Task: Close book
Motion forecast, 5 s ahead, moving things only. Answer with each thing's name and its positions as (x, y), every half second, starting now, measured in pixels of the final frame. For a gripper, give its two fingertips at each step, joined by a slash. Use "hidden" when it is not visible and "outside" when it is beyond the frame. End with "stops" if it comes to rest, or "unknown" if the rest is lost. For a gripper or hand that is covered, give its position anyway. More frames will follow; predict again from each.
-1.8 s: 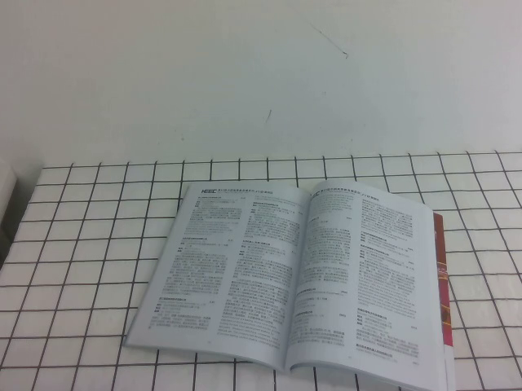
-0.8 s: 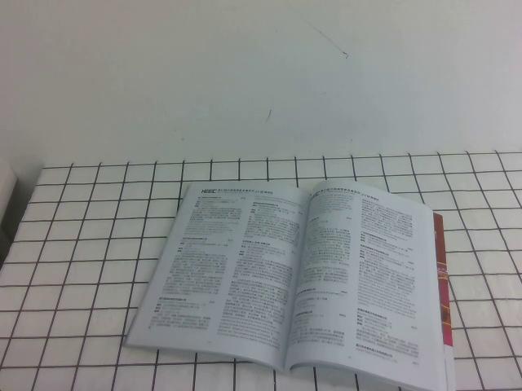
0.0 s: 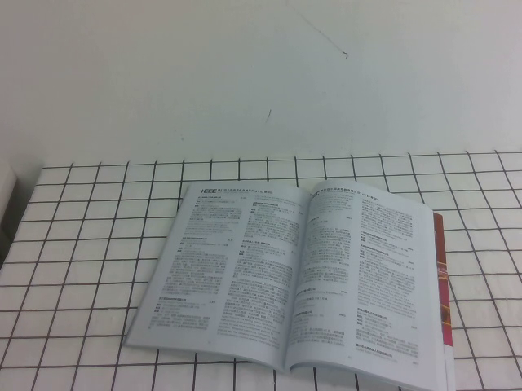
HEEC catalogue book: (294, 281) (294, 281) (294, 281) (294, 281) (302, 279) (310, 277) (331, 273) (368, 271) (379, 287) (382, 293) (382, 293)
left gripper: outside outside (35, 266)/(27, 248) (115, 263)/(114, 250) (147, 259)/(145, 249) (174, 256)/(172, 246) (225, 247)/(224, 238) (292, 228)/(292, 219) (183, 228)/(185, 213) (42, 246)/(47, 228) outside
right gripper: outside outside (515, 198)/(515, 181) (354, 250)/(350, 238) (341, 288)/(336, 277) (344, 294)/(340, 284) (350, 293)/(345, 282) (377, 270)/(371, 259) outside outside outside

